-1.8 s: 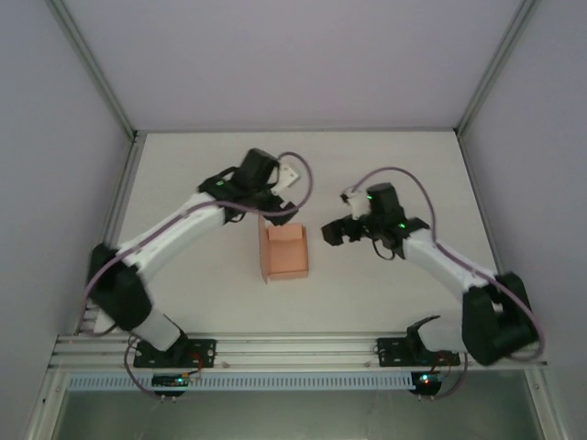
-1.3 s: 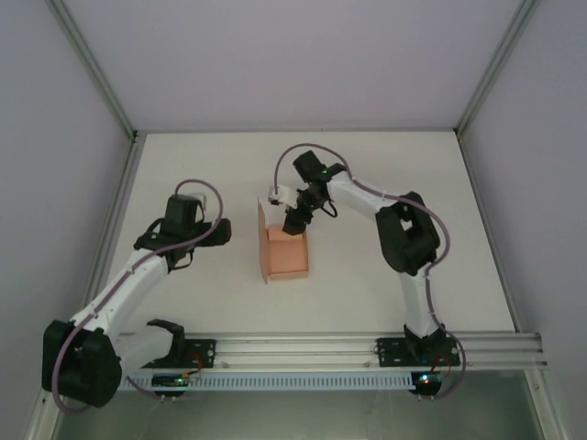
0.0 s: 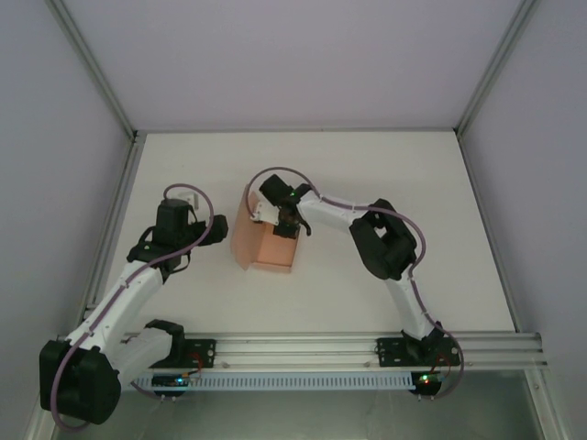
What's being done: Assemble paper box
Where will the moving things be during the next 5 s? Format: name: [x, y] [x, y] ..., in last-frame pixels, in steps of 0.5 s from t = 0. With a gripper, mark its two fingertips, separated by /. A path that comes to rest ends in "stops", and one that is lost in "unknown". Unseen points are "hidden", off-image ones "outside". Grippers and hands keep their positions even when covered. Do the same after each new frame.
orange paper box: [265, 237] [279, 230] [293, 223] [289, 213] [283, 209] [291, 212] [300, 214] [308, 217] [309, 222] stops
robot's left gripper: [187, 222]/[219, 217] [185, 222]/[217, 217] [187, 221]/[219, 216] [204, 224]/[233, 219] [253, 211]/[271, 215] [250, 204]/[270, 207] [217, 205]/[246, 204] [185, 219]/[217, 211] [194, 218]/[226, 213] [232, 203]/[260, 211] [267, 179]/[286, 197]
robot's right gripper: [284, 224]/[284, 223] [305, 222]/[306, 221] [321, 237]/[322, 237] [309, 223]/[310, 223] [283, 203]/[284, 203] [280, 194]/[281, 193] [313, 195]/[314, 194] [332, 238]/[333, 237] [326, 241]/[339, 241] [322, 218]/[355, 209] [328, 197]/[348, 175]

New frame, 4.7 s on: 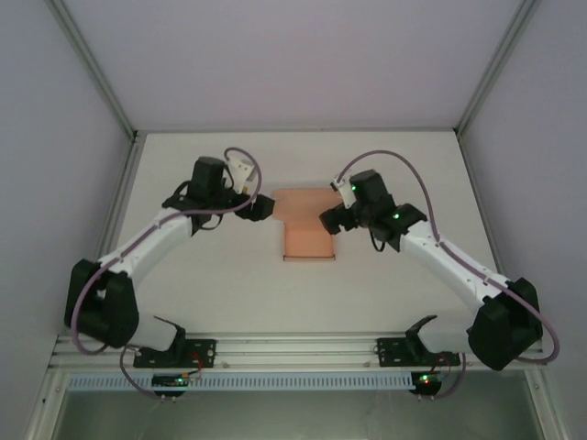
orange paper box: [309, 223] [309, 223] [309, 219] [309, 214] [310, 206] [311, 196] [308, 197] [306, 201] [303, 212] [297, 217] [294, 220]
robot's left gripper: [248, 186]/[273, 199] [273, 186]/[286, 202] [281, 197]/[285, 204] [284, 197]/[284, 197] [285, 173]/[285, 173] [290, 173]/[291, 173] [291, 171]/[291, 171] [289, 191]/[291, 191] [270, 202]/[300, 204] [248, 192]/[275, 184] [267, 216]/[280, 210]
robot's right gripper: [327, 210]/[356, 194] [333, 194]/[344, 181] [338, 203]/[343, 195] [341, 199]/[341, 199] [337, 173]/[337, 173] [334, 177]/[334, 177] [332, 180]/[332, 180] [333, 194]/[334, 194] [327, 201]/[328, 201] [321, 208]/[322, 208] [315, 227]/[320, 225]

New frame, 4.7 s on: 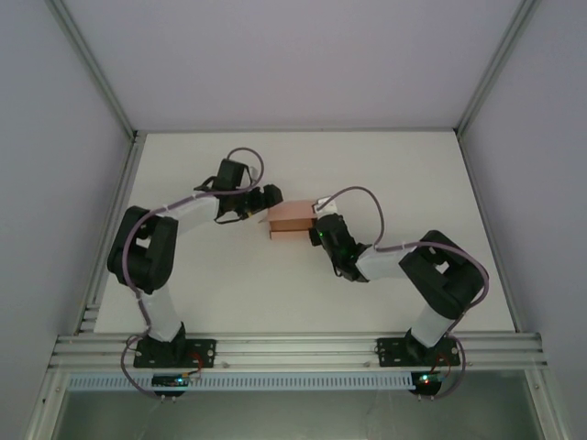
orange paper box: [294, 218] [293, 221] [292, 223] [289, 223] [287, 223] [298, 218] [312, 213] [329, 209] [330, 210] [327, 210] [317, 223]
robot's left gripper: [261, 204]/[282, 196] [269, 217]/[281, 211] [270, 216]/[277, 212] [265, 217]/[269, 213] [265, 217]/[268, 213] [266, 217]/[273, 211] [264, 193]/[291, 203] [293, 200]/[308, 233] [300, 199]/[311, 226] [306, 203]/[313, 219] [304, 199]/[309, 213]
robot's right gripper: [318, 213]/[320, 213] [315, 234]/[327, 229] [323, 237]/[352, 228] [314, 205]/[337, 211] [294, 205]/[309, 216] [293, 201]/[299, 207] [309, 197]/[314, 205] [341, 194]/[346, 205] [343, 194]/[347, 207] [340, 192]/[343, 205] [353, 169]/[366, 195]

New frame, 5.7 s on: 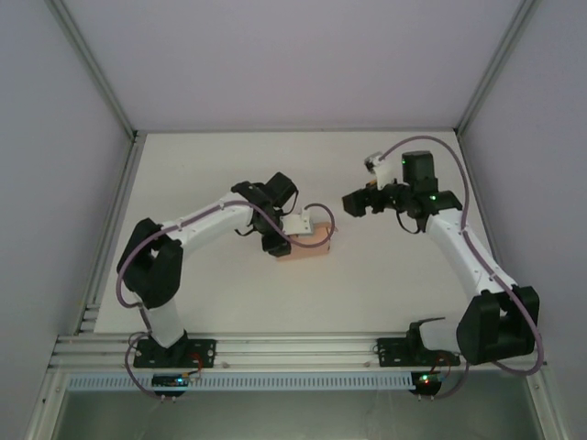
robot's left gripper: [286, 236]/[288, 248] [283, 231]/[285, 242] [283, 230]/[285, 241] [283, 229]/[285, 240] [282, 229]/[285, 240] [284, 228]/[286, 239] [284, 226]/[287, 239] [288, 213]/[295, 243] [266, 212]/[278, 230] [266, 213]/[271, 219] [264, 216]/[270, 223]
robot's right gripper: [344, 195]/[368, 183] [324, 219]/[335, 207] [324, 213]/[324, 212] [322, 211]/[322, 211] [323, 213]/[323, 213] [324, 211]/[324, 211] [325, 214]/[325, 214] [329, 220]/[329, 220] [328, 219]/[328, 219] [324, 219]/[324, 219] [323, 221]/[323, 221]

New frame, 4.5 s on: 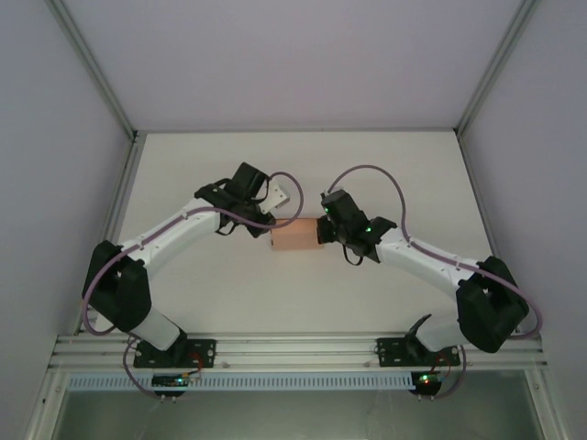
orange paper box: [297, 234] [296, 235] [296, 235] [295, 237] [293, 238] [297, 240] [303, 240] [307, 241] [308, 242] stops
robot's left gripper: [266, 213]/[271, 219] [264, 216]/[270, 223] [267, 219]/[268, 219] [269, 225]/[269, 225] [268, 225]/[269, 225] [272, 231]/[273, 231] [279, 227]/[280, 227] [282, 227]/[282, 228] [270, 235]/[286, 243] [257, 223]/[286, 228] [274, 234]/[289, 233]
robot's right gripper: [324, 219]/[324, 219] [323, 221]/[323, 221] [321, 220]/[321, 220] [321, 223]/[321, 223] [319, 226]/[319, 226] [322, 229]/[322, 229] [317, 226]/[333, 223] [327, 219]/[340, 219] [330, 224]/[336, 224] stops

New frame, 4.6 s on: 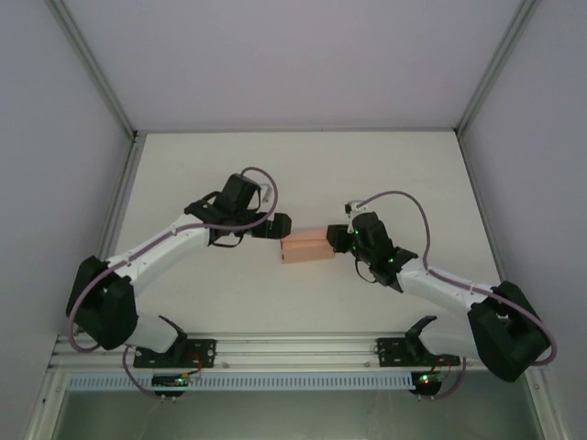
orange paper box: [307, 246] [308, 246] [309, 246] [310, 246] [312, 247] [314, 249] [315, 244] [316, 235] [311, 228] [305, 229] [304, 229]
robot's left gripper: [259, 221]/[288, 224] [278, 234]/[289, 233] [285, 235]/[286, 235] [285, 232]/[287, 232] [276, 231]/[295, 235] [251, 205]/[281, 210] [219, 221]/[251, 222] [208, 227]/[241, 226] [204, 234]/[237, 231] [204, 235]/[237, 232] [153, 224]/[185, 211]
robot's right gripper: [330, 226]/[335, 226] [329, 224]/[334, 224] [332, 225]/[333, 225] [336, 229]/[341, 228] [327, 228]/[353, 226] [313, 232]/[333, 209] [317, 259]/[320, 229] [313, 231]/[315, 216] [305, 232]/[308, 209] [302, 252]/[310, 220] [382, 199]/[417, 195]

